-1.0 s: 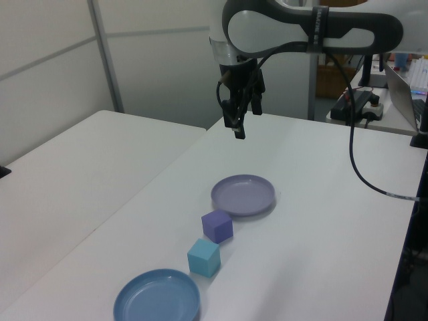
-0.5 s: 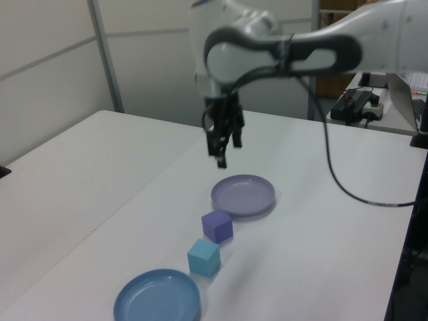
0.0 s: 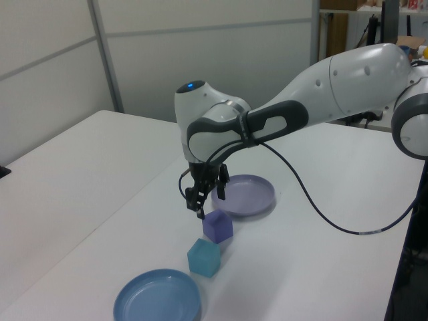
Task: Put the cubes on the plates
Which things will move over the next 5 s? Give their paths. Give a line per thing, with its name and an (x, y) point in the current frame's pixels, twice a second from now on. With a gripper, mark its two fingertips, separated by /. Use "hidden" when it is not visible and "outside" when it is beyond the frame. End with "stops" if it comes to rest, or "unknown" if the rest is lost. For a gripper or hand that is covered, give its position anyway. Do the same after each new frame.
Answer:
purple cube: (217, 226) (217, 226) (216, 227) (214, 229) (217, 229) (216, 212) (242, 177) (241, 190) stops
gripper: (221, 199)/(202, 216) (224, 214)/(202, 230) (222, 223)/(207, 234) (229, 212)/(207, 229) (232, 217)/(212, 236) (227, 208)/(212, 220) (251, 175)/(235, 183) (250, 179)/(227, 191) (211, 211)/(190, 228) (204, 239)/(187, 262) (211, 250)/(198, 269)

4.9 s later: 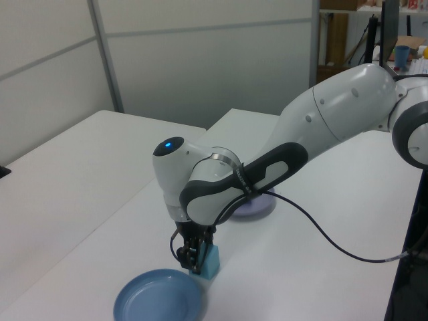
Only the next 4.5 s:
light blue cube: (203, 260) (199, 241) (156, 276) (163, 292) stops
gripper: (210, 250)/(197, 272) (208, 234)/(197, 249) (165, 263)/(151, 279) (169, 270)/(151, 294) (193, 208)/(169, 233) (257, 149)/(234, 169) (272, 133)/(249, 148) (270, 131)/(248, 146) (266, 131)/(243, 146) (266, 128)/(243, 142)

